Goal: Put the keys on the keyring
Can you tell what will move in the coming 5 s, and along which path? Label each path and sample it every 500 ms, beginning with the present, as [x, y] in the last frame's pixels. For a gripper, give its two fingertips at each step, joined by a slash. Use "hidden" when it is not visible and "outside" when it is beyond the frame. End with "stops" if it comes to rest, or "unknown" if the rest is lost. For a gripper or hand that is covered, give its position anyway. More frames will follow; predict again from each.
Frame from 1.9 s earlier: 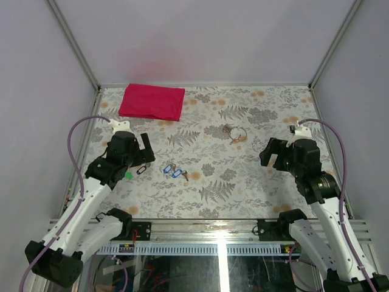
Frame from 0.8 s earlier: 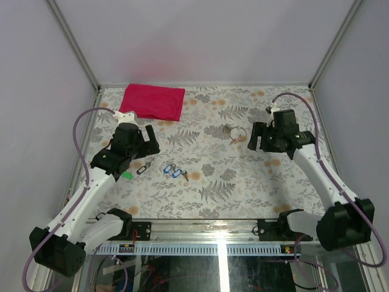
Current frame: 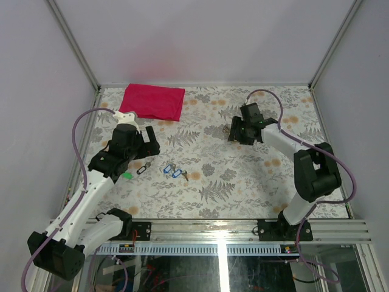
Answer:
large metal keyring with clips: [236, 133] [236, 133] [235, 133] [234, 133] [233, 143] [234, 145] [235, 161] [234, 171] [231, 175] [229, 179] [230, 179]
robot's left gripper: [136, 148]/[158, 144] [136, 148]/[158, 144] [136, 148]/[158, 144] [136, 148]/[157, 144] [131, 143]/[153, 139] [150, 126]/[171, 130] [186, 143]/[204, 159] [218, 161]/[231, 186] [226, 162]/[235, 182] [229, 161]/[235, 178] [235, 166]/[237, 175]
robot's right gripper: [229, 140]/[240, 143] [227, 140]/[236, 142] [229, 142]/[233, 143] [233, 142]/[233, 142] [237, 143]/[237, 143] [239, 141]/[239, 141] [242, 158]/[242, 158] [240, 167]/[240, 167] [237, 174]/[237, 174] [237, 178]/[237, 178] [237, 178]/[237, 178]

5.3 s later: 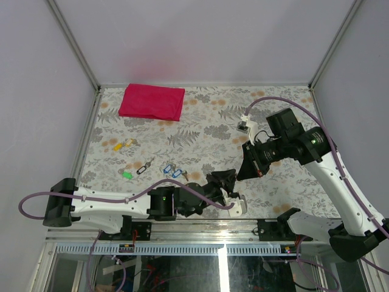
large metal keyring with clips: [230, 179] [228, 177] [223, 170] [216, 166] [214, 165] [213, 164] [212, 163] [209, 162] [208, 164] [210, 172] [210, 176]
robot's left gripper: [235, 170]/[236, 173] [234, 171]/[235, 172] [221, 162]/[223, 164] [215, 160]/[216, 162] [216, 159]/[217, 161] [214, 157]/[215, 159] [212, 157]/[213, 158] [210, 156]/[211, 158] [208, 156]/[211, 161] [205, 160]/[212, 174] [213, 167]/[216, 177]
robot's right gripper: [238, 178]/[238, 178] [236, 176]/[240, 171] [248, 161]/[256, 154] [245, 156]/[251, 150] [243, 151]/[248, 146] [236, 149]/[241, 147] [219, 162]/[223, 160] [210, 164]/[214, 162] [211, 161]/[211, 161] [218, 166]/[218, 166] [217, 169]/[217, 169]

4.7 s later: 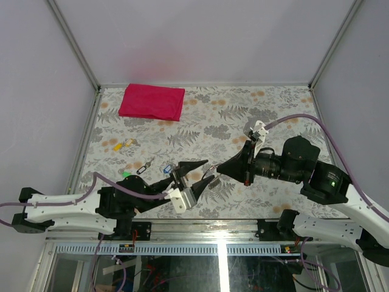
large metal keyring with clips: [211, 175] [210, 176] [209, 176] [212, 174] [213, 170] [210, 168] [200, 164] [200, 161] [200, 159] stops
robot's left gripper: [210, 163]/[216, 177] [215, 167]/[217, 175] [216, 170]/[217, 174] [216, 170]/[216, 171] [216, 166]/[216, 167] [210, 163]/[211, 165] [204, 159]/[205, 160] [199, 147]/[200, 148] [203, 149]/[204, 150] stops
robot's right gripper: [217, 168]/[217, 168] [216, 171]/[216, 171] [216, 173]/[216, 173] [219, 174]/[222, 164] [235, 165]/[239, 158] [225, 167]/[230, 160] [215, 174]/[220, 163] [208, 177]/[211, 165] [201, 167]/[204, 159] [200, 163]/[202, 158] [200, 161]/[201, 159]

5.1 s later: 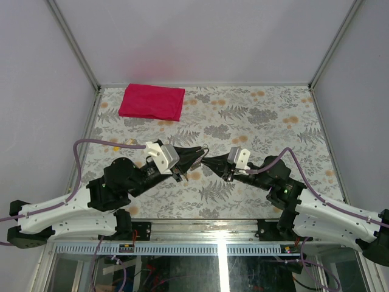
large metal keyring with clips: [200, 158] [201, 157] [201, 156] [201, 156] [202, 155] [220, 153] [232, 158] [229, 167] [231, 172] [226, 177] [222, 178]
robot's left gripper: [204, 149]/[204, 150] [204, 149]/[205, 151] [205, 150]/[205, 151] [205, 150]/[206, 151] [205, 149]/[206, 150] [192, 142]/[203, 159] [200, 141]/[213, 159] [203, 151]/[216, 173] [212, 152]/[222, 175] [223, 166]/[230, 184] [221, 161]/[227, 175]
robot's right gripper: [201, 160]/[201, 159] [200, 160]/[202, 155] [200, 158]/[203, 152] [199, 157]/[202, 151] [203, 154]/[203, 154] [220, 145]/[220, 145] [231, 150]/[231, 150] [229, 159]/[229, 159] [229, 164]/[229, 164] [225, 171]/[225, 171] [224, 176]/[224, 176]

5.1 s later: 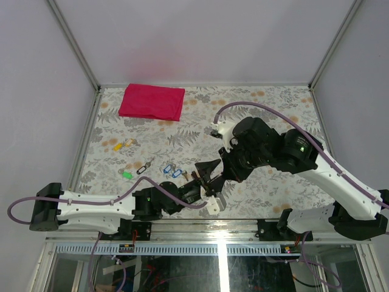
large metal keyring with clips: [221, 178] hidden hidden [225, 176] [224, 172] [223, 170] [222, 169] [221, 168] [221, 168] [222, 163] [225, 164]
robot's left gripper: [222, 161]/[227, 174] [226, 170]/[227, 174] [228, 173]/[228, 174] [226, 168]/[227, 169] [224, 166]/[225, 166] [223, 164]/[223, 165] [222, 163]/[223, 164] [222, 163]/[222, 163] [221, 162]/[222, 163] [211, 161]/[220, 175] [207, 160]/[217, 174]
robot's right gripper: [224, 176]/[224, 176] [224, 180]/[224, 180] [224, 178]/[231, 170] [240, 168]/[246, 160] [238, 161]/[244, 155] [229, 163]/[232, 158] [226, 164]/[228, 161] [225, 165]/[227, 163] [225, 166]/[225, 166] [228, 159]/[228, 159] [230, 162]/[230, 162]

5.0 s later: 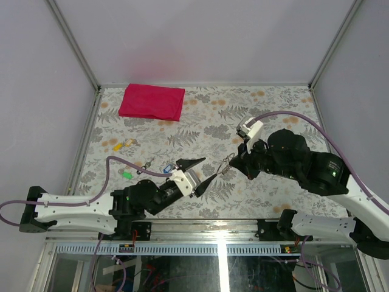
large metal keyring with clips: [226, 164] [221, 173] [221, 175] [221, 177] [221, 177] [217, 175] [214, 176] stops
robot's left gripper: [207, 160]/[217, 174] [215, 166]/[222, 182] [223, 170]/[226, 177] [224, 172]/[225, 173] [223, 172]/[224, 173] [220, 170]/[221, 171] [219, 171]/[220, 172] [221, 174]/[222, 175] [221, 174]/[222, 175] [220, 173]/[221, 174] [218, 163]/[219, 164]
robot's right gripper: [230, 162]/[230, 162] [226, 169]/[226, 169] [226, 174]/[226, 174] [226, 174]/[226, 174] [237, 170]/[243, 162] [234, 172]/[238, 163] [221, 175]/[222, 165] [218, 172]/[219, 169] [222, 172]/[222, 171] [231, 176]/[233, 170] [222, 183]/[224, 175]

